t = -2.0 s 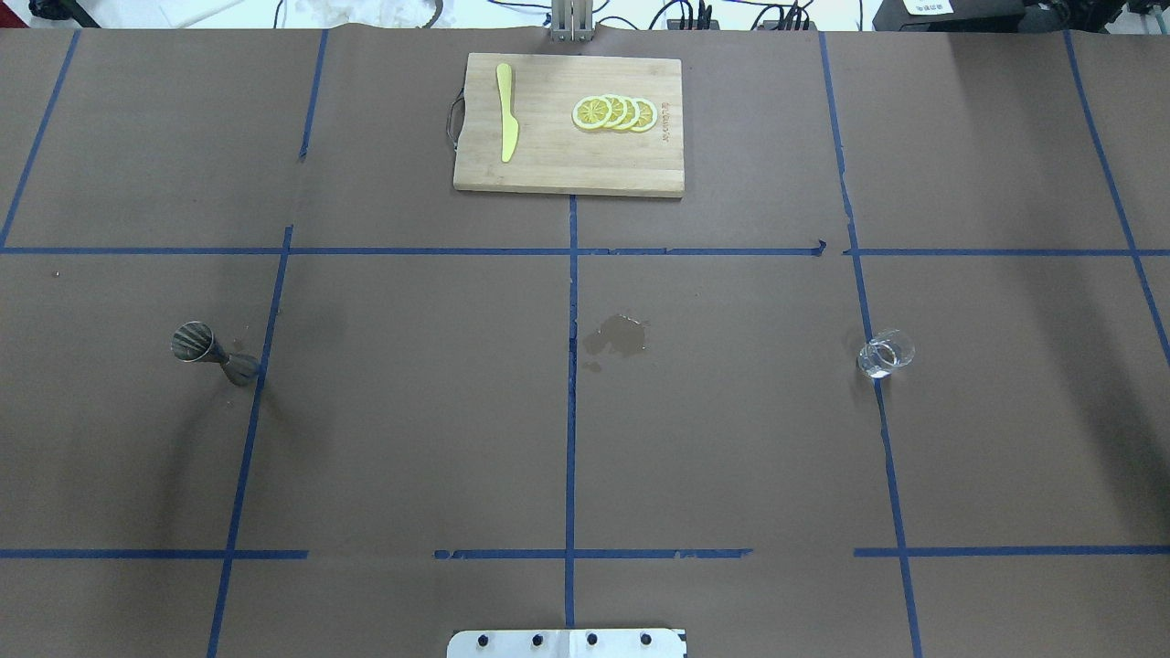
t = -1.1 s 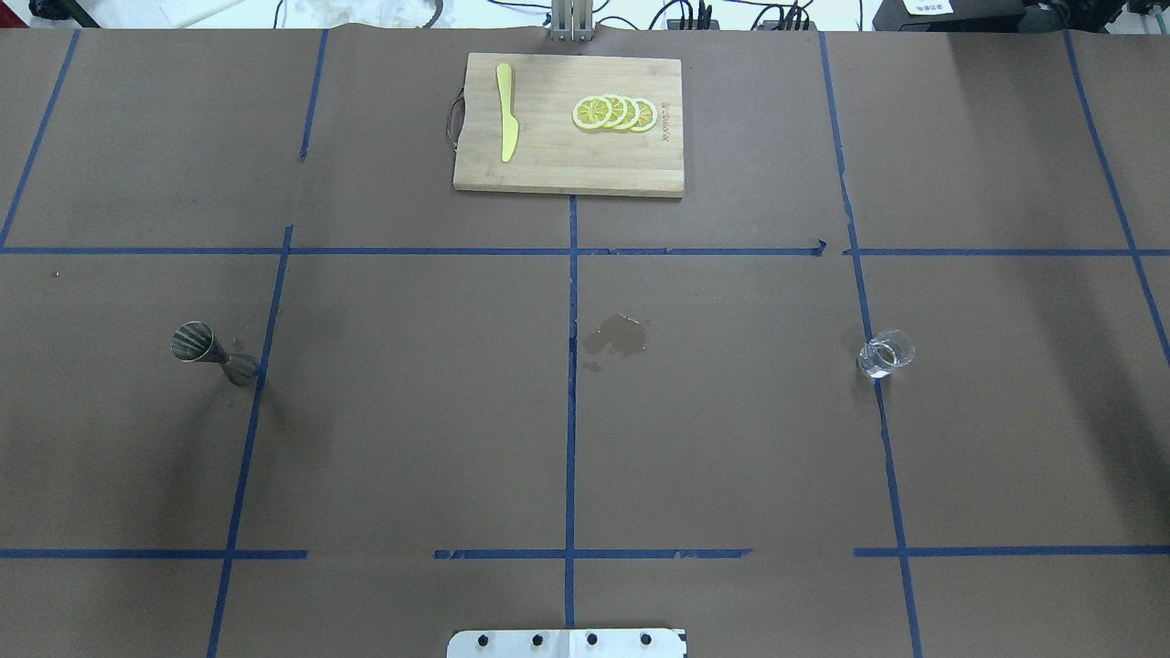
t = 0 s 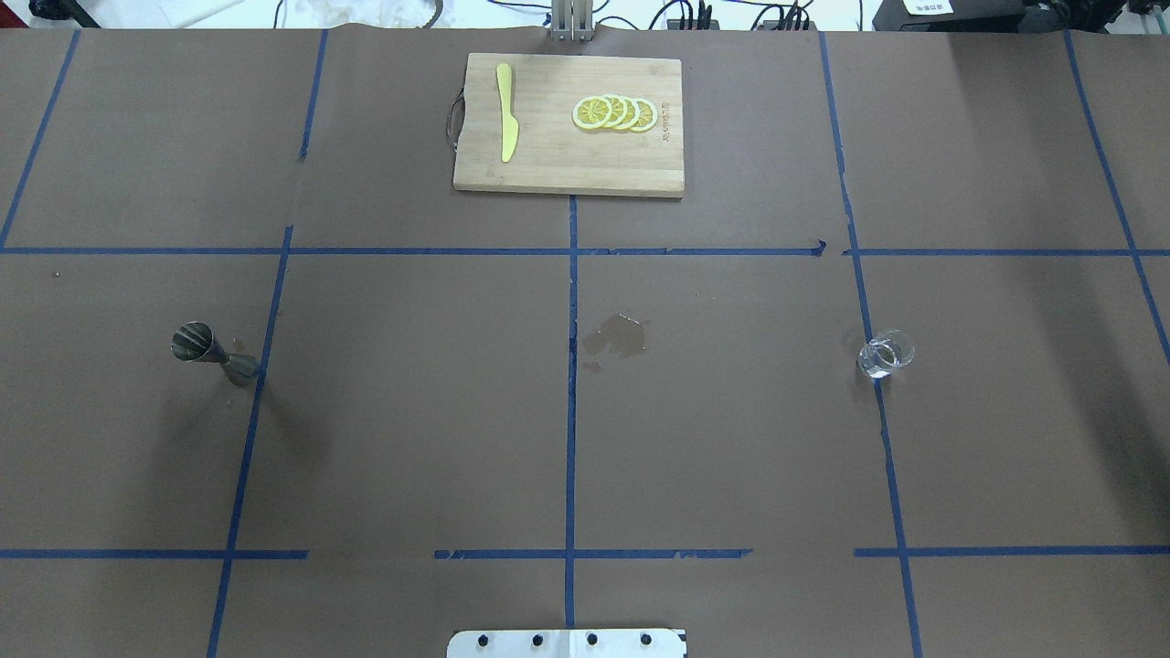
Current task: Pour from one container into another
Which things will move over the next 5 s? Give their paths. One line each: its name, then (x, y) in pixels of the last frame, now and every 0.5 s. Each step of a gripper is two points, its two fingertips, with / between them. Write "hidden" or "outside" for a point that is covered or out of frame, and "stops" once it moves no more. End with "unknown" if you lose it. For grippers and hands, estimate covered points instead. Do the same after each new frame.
robot's left gripper: outside (37, 279)/(98, 286) (117, 319)/(184, 325) (118, 320)/(193, 326) (129, 354)/(204, 356) (119, 368)/(196, 370) (144, 373)/(218, 376) (164, 375)/(237, 378) (170, 369)/(243, 371) (174, 366)/(245, 367) (182, 365)/(251, 366)

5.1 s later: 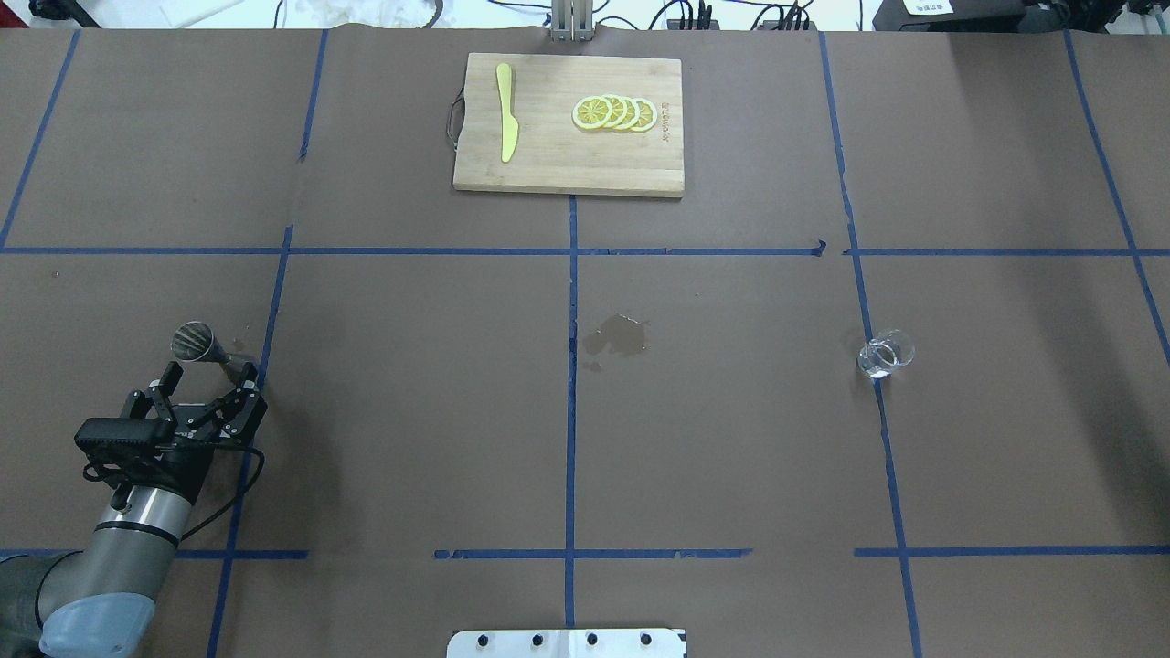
steel double-cone jigger: (214, 353) (214, 353) (214, 353) (214, 353) (214, 353) (214, 353) (213, 342) (210, 329) (207, 316) (229, 311) (296, 298)
robot's left gripper: (182, 366)/(252, 367) (194, 366)/(261, 368) (192, 359)/(260, 361) (188, 348)/(255, 349) (193, 340)/(259, 340) (199, 338)/(255, 338) (223, 326)/(247, 329) (226, 316)/(241, 319) (230, 304)/(244, 307) (255, 300)/(270, 303) (310, 281)/(325, 286)

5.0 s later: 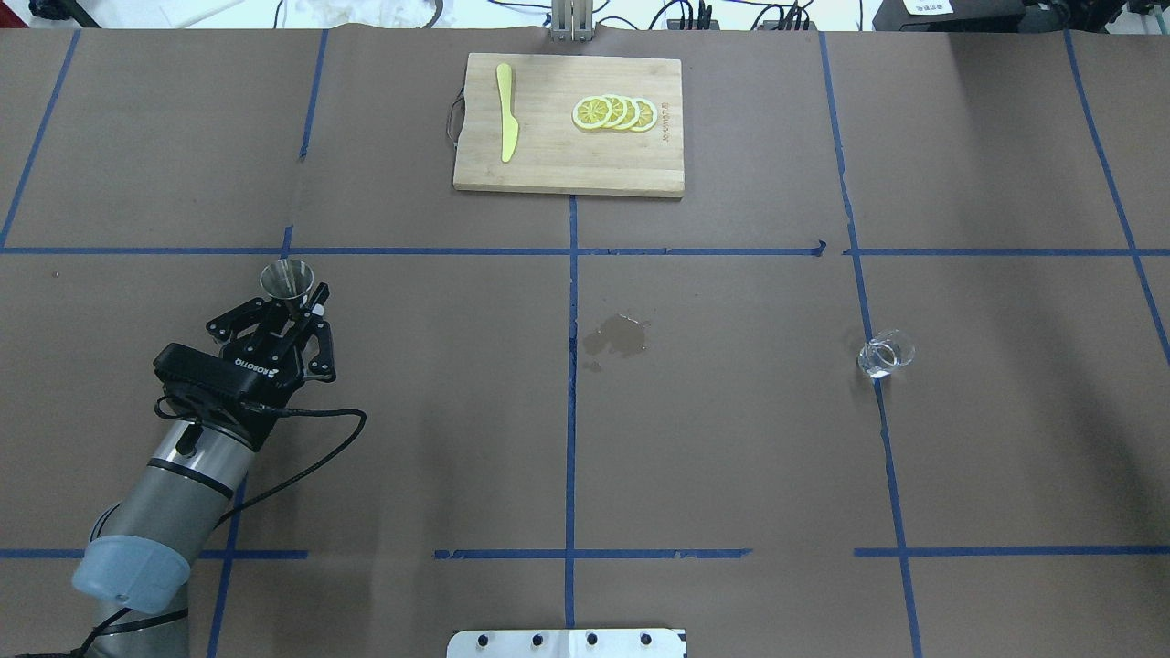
steel double-cone jigger: (296, 298) (310, 286) (324, 274) (337, 263) (343, 263) stops
robot's left gripper: (310, 281)/(325, 286) (326, 272)/(341, 278) (348, 251)/(363, 257) (359, 244)/(373, 250) (366, 248)/(380, 254) stops
robot's right gripper: outside (1122, 212)/outside (1015, 242)/(1079, 239) (929, 303)/(998, 300) (896, 345)/(971, 343) (885, 381)/(960, 378) (868, 385)/(940, 384) (860, 388)/(928, 387) (852, 367)/(918, 366) (856, 346)/(922, 348) (846, 341)/(910, 343)

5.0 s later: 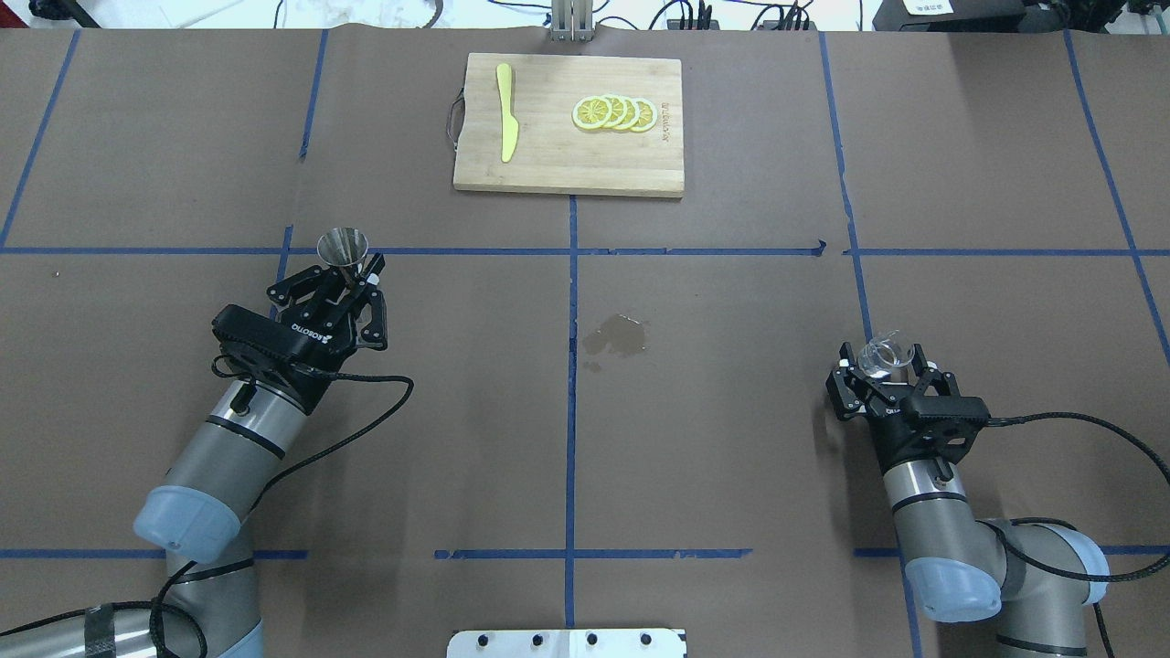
steel double-cone jigger: (349, 265) (352, 264) (354, 264) (365, 264) (425, 273) (485, 282) (509, 303) (512, 313) (522, 315) (537, 320) (552, 324)
small clear glass beaker: (885, 355) (876, 348) (868, 340) (855, 334) (815, 331) (775, 328) (711, 356) (663, 373) (639, 362) (623, 339) (616, 309)
robot's left gripper: (367, 250)/(381, 256) (367, 250)/(381, 256) (368, 249)/(382, 255) (376, 249)/(391, 255) (414, 257)/(428, 264) (497, 272)/(509, 281) (530, 297)/(541, 308) (532, 303)/(542, 314) (542, 302)/(552, 313) (557, 307)/(567, 319) (572, 312)/(582, 324)
robot's right gripper: (846, 341)/(910, 343) (848, 339)/(902, 340) (850, 334)/(886, 333) (830, 317)/(868, 313) (800, 302)/(840, 298) (747, 308)/(788, 301) (675, 343)/(718, 330) (626, 358)/(674, 340) (609, 348)/(656, 327) (592, 326)/(638, 303) (592, 292)/(637, 268)

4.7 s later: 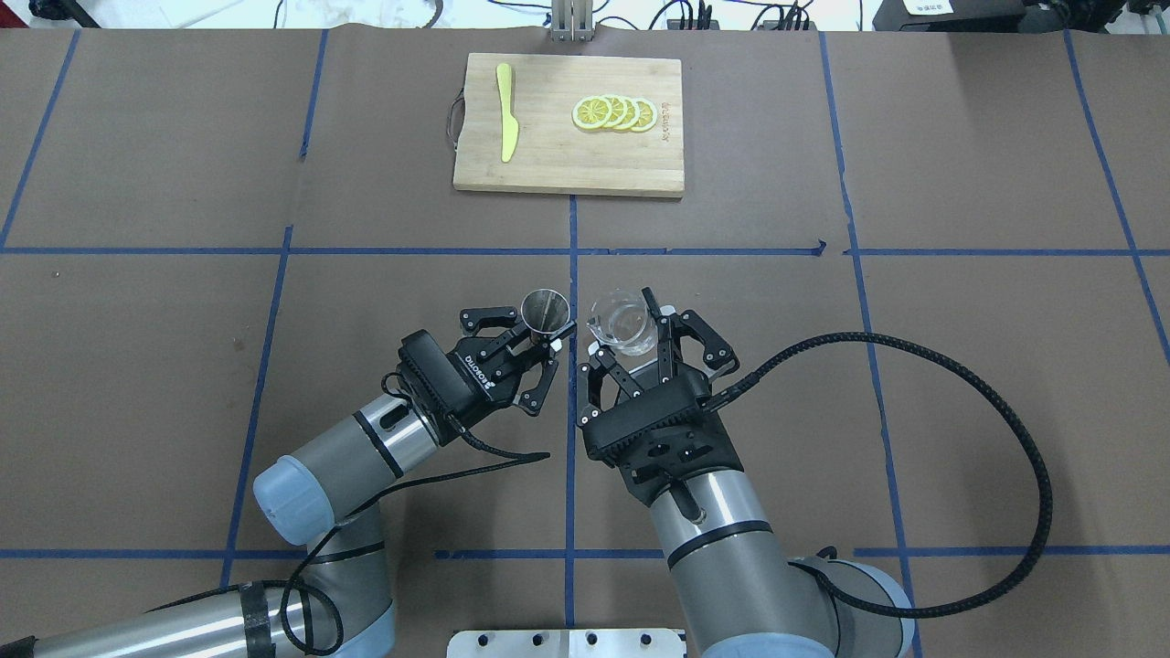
steel double-cone jigger: (545, 324) (558, 325) (563, 324) (566, 324) (567, 324) (567, 324) (568, 325) (569, 327) stops
small clear glass beaker: (623, 325) (611, 297) (607, 288) (606, 288) (608, 291) (609, 292) (603, 291) (600, 290) (603, 288) stops
robot's left gripper: (565, 310)/(575, 323) (575, 312)/(585, 324) (581, 311)/(591, 323) (583, 310)/(593, 322) (583, 310)/(593, 322) (584, 310)/(594, 322) (585, 311)/(595, 323) (586, 313)/(596, 325) (589, 316)/(599, 329) stops
robot's right gripper: (594, 310)/(640, 286) (587, 283)/(631, 258) (589, 281)/(631, 253) (593, 283)/(633, 253) (600, 287)/(637, 256) (603, 290)/(638, 257) (601, 290)/(634, 255) (598, 288)/(631, 253) (602, 286)/(633, 251) (611, 282)/(638, 245) (613, 277)/(638, 239)

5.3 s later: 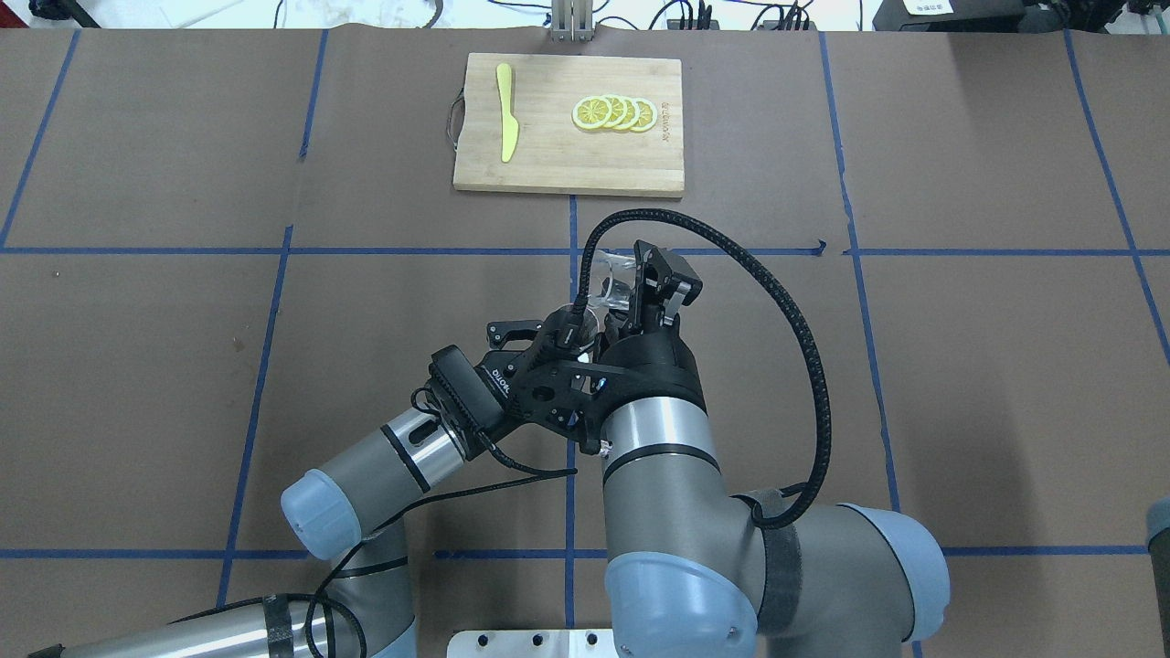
steel double-cone jigger: (574, 336) (574, 336) (574, 336) (574, 336) (573, 336) (571, 333) (561, 327) (518, 305) (427, 279) (279, 264) (126, 252)
small clear glass beaker: (609, 281) (607, 280) (607, 280) (607, 281) (608, 282) (607, 282) (607, 272) (642, 259) (691, 260) (725, 255) (762, 254)
robot's left gripper: (591, 324)/(601, 336) (591, 324)/(601, 337) (591, 324)/(601, 336) (592, 324)/(602, 336) (590, 322)/(600, 334) (590, 319)/(601, 332) (585, 313)/(595, 325) (542, 287)/(553, 299) (452, 251)/(464, 262) (295, 236)/(308, 246) (146, 226)/(162, 234)
robot's right gripper: (615, 277)/(639, 239) (617, 277)/(638, 238) (620, 278)/(640, 239) (621, 278)/(640, 239) (619, 278)/(641, 240) (609, 283)/(640, 249) (596, 266)/(635, 235) (621, 257)/(669, 233) (664, 253)/(714, 237) (695, 246)/(744, 233) (728, 243)/(777, 236)

